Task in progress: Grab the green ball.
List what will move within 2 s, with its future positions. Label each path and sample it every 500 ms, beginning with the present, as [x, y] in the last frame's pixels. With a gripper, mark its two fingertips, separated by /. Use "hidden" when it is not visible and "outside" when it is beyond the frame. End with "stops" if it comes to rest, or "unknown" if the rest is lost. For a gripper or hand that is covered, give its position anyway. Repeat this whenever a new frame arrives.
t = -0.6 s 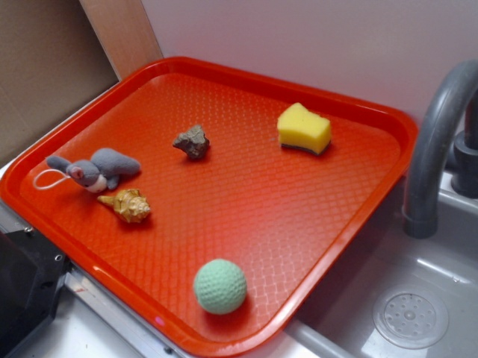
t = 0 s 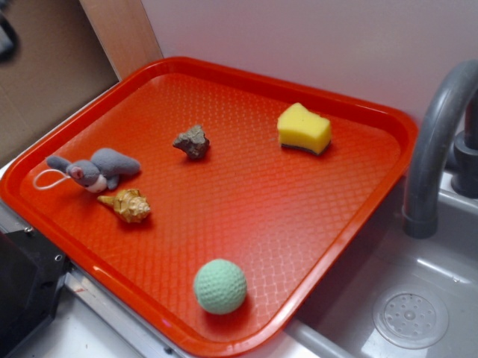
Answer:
robot's right gripper: outside/[8, 50] [167, 166]/[157, 218] [213, 253]/[201, 323] [228, 256]/[222, 324] [234, 277]/[226, 326]

